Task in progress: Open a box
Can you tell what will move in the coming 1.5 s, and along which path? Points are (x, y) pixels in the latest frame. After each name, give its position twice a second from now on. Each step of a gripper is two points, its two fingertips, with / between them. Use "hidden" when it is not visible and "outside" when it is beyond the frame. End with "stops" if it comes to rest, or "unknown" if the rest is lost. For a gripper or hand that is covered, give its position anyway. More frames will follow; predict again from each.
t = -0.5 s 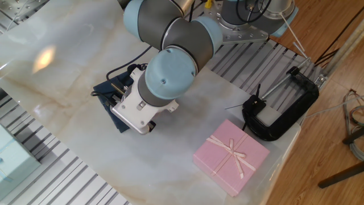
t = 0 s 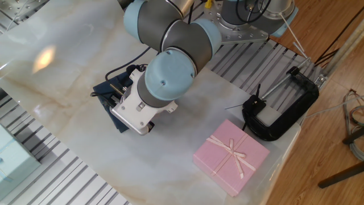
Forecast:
dark blue box: (129, 99) (127, 96) (124, 94) (122, 92)
gripper: (131, 125)/(118, 114) (128, 121)/(116, 112) (126, 113)/(116, 104) (128, 109)/(121, 105)

